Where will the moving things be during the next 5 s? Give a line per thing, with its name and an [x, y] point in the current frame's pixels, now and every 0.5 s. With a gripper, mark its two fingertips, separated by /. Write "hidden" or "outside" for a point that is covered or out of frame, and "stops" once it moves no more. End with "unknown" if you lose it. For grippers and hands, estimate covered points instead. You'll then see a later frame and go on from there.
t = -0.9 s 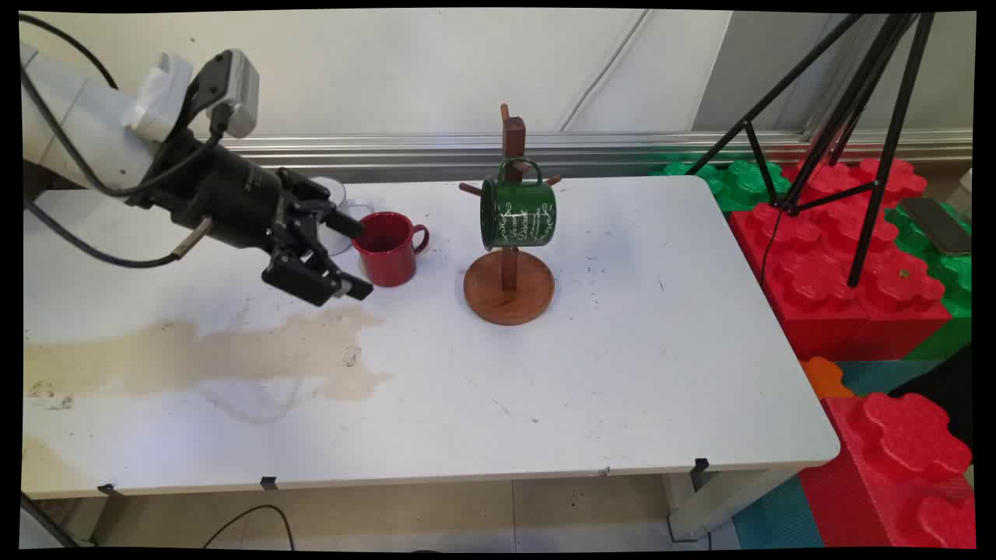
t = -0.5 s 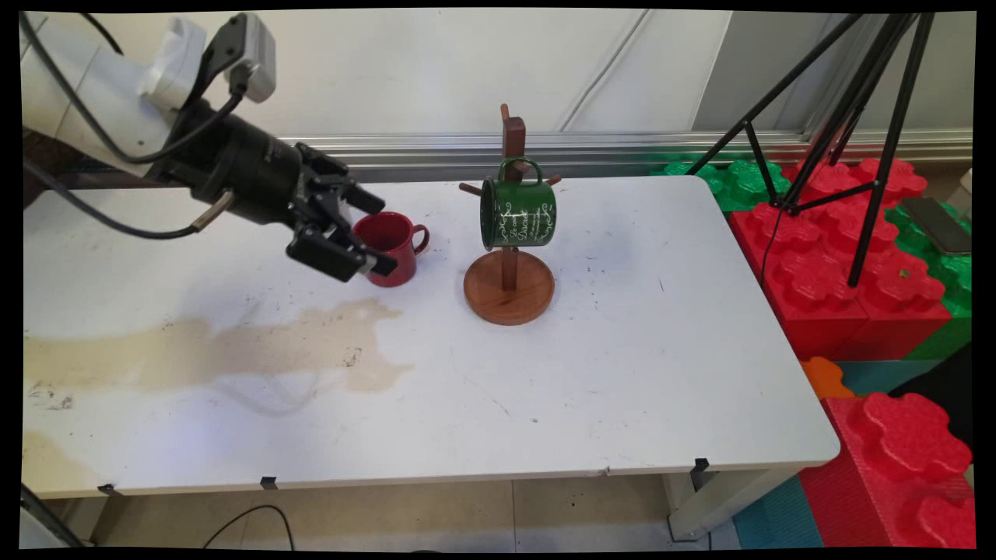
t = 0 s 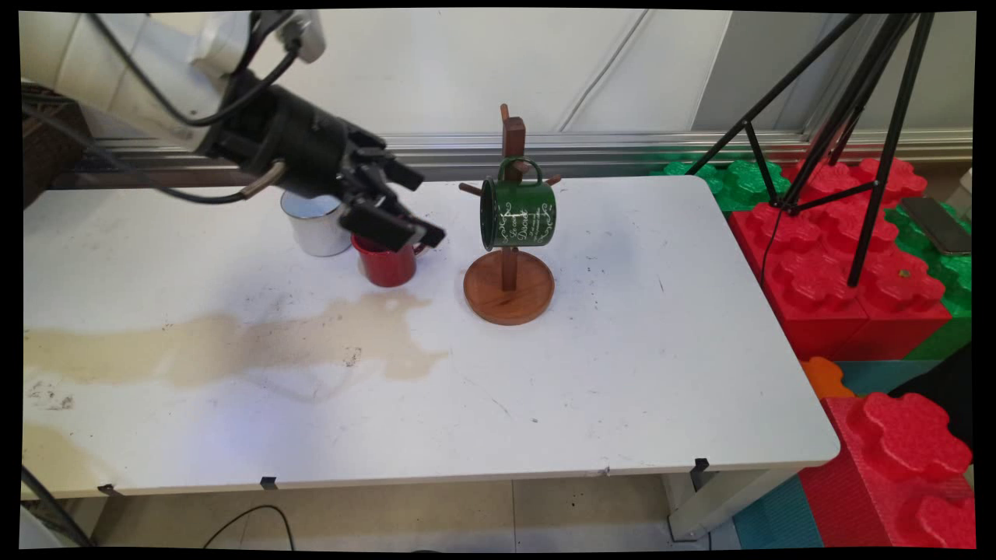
green mug with white lettering: [518, 210] [518, 210] [518, 210] [518, 210] [522, 210] [530, 208] [523, 205] [528, 200] [537, 205] [490, 224] [424, 236]
black two-finger gripper: [440, 238]/[420, 182] [486, 241]/[460, 189] [520, 255]/[493, 205] [547, 261]/[516, 210] [556, 254]/[527, 209] [544, 238]/[536, 222] [531, 231]/[526, 218] [531, 225]/[528, 212] [532, 236]/[531, 221] [484, 259]/[483, 242] [416, 272]/[415, 256]

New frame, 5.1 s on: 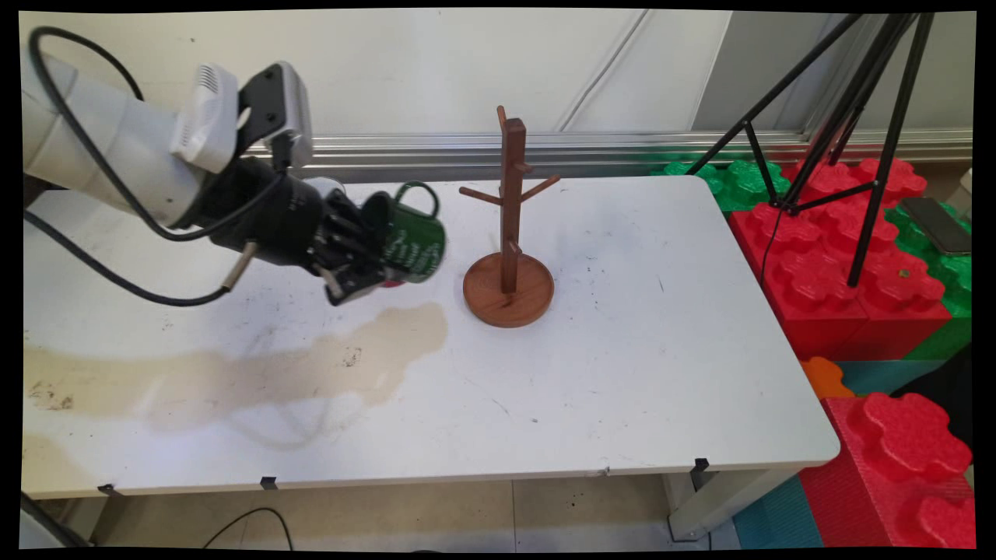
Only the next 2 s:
green mug with white lettering: [403, 238] [356, 238] [312, 240] [292, 258] [289, 275]
black two-finger gripper: [395, 274]/[394, 258] [344, 272]/[344, 258] [304, 272]/[303, 259] [283, 284]/[285, 273] [280, 299]/[282, 288]

